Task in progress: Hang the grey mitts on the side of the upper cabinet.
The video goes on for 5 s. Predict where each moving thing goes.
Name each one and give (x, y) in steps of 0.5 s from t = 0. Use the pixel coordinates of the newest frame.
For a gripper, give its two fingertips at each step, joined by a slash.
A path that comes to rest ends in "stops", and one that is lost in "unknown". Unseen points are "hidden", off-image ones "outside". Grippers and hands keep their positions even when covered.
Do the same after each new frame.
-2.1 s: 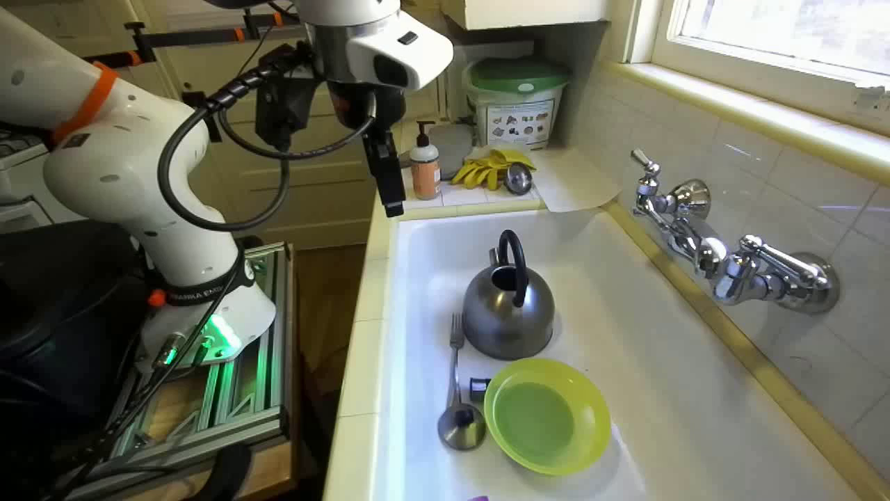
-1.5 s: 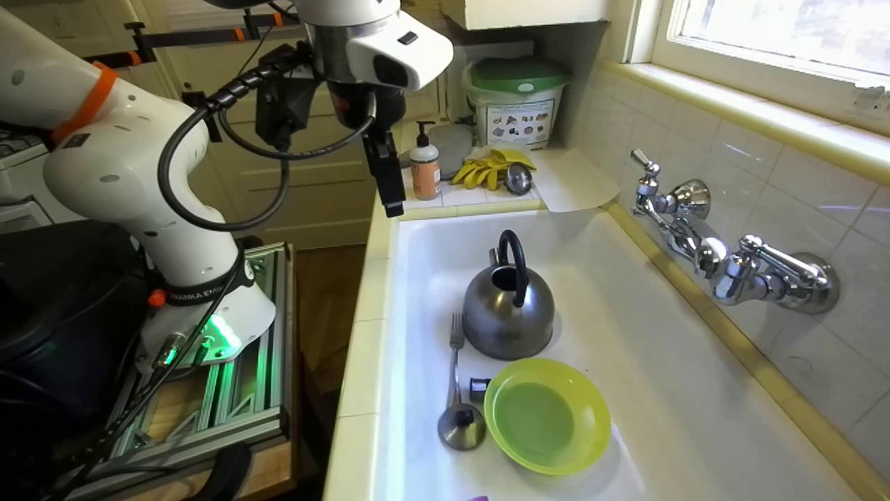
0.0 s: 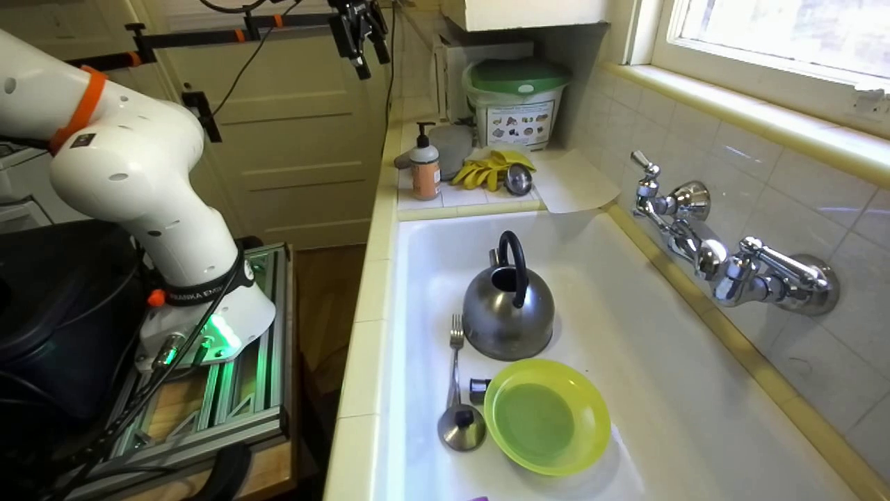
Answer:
gripper: (368, 78)/(386, 63) (372, 79)/(390, 64) (374, 81)/(389, 68) (394, 93)/(405, 83) (408, 111)/(415, 101) (409, 109)/(416, 100) (412, 119)/(415, 110) (429, 130)/(431, 120) (437, 133)/(437, 123) (443, 136)/(442, 127) (447, 138)/(446, 134)

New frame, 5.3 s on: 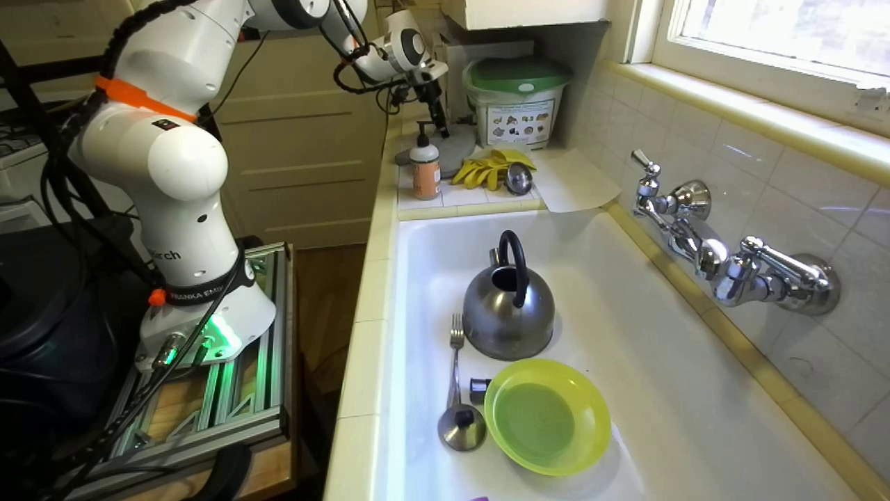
grey quilted oven mitt: (442, 149) (437, 141) (423, 125) (408, 98) (398, 73) (385, 48) (373, 28) (371, 20) (383, 14) (408, 6) (423, 4)
gripper: (447, 134)/(447, 133) (438, 114)/(438, 113) (419, 87)/(420, 86) (404, 57)/(404, 55) (393, 27)/(394, 25) outside outside outside outside outside outside

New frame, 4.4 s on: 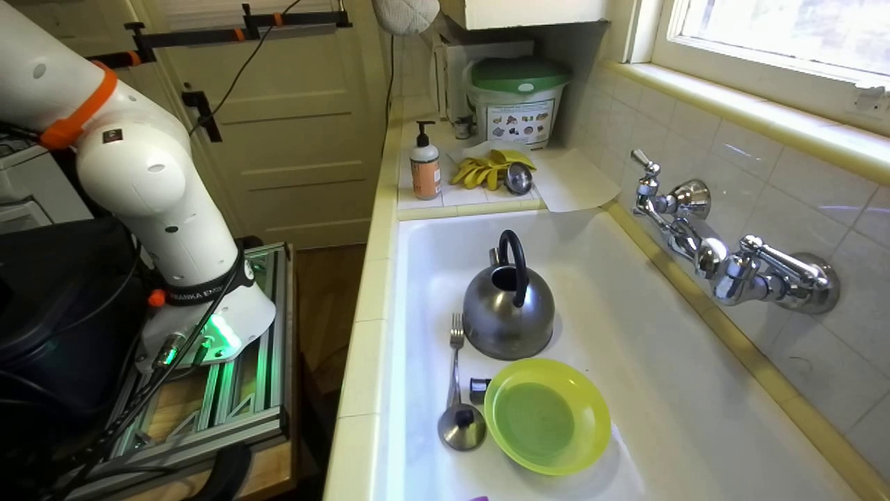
grey quilted oven mitt: (405, 7) (420, 4) (430, 3) hidden hidden hidden hidden hidden hidden hidden hidden

